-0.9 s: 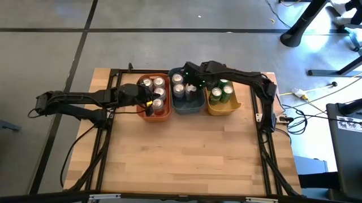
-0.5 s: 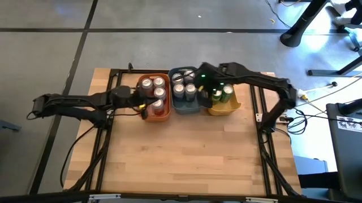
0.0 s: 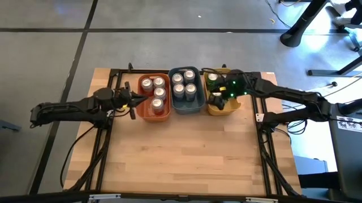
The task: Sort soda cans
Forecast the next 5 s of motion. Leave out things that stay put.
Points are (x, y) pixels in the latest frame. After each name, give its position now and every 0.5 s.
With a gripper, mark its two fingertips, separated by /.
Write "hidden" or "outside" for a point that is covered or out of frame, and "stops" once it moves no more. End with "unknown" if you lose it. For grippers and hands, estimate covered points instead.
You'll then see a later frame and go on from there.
robot's left gripper: (149, 97)/(149, 98) (148, 98)/(148, 98) (147, 102)/(147, 102) (146, 106)/(146, 106) (143, 106)/(143, 106) stops
robot's right gripper: (206, 102)/(210, 92) (209, 107)/(209, 106) (217, 107)/(217, 106) (222, 112)/(222, 111) (227, 111)/(227, 111) stops

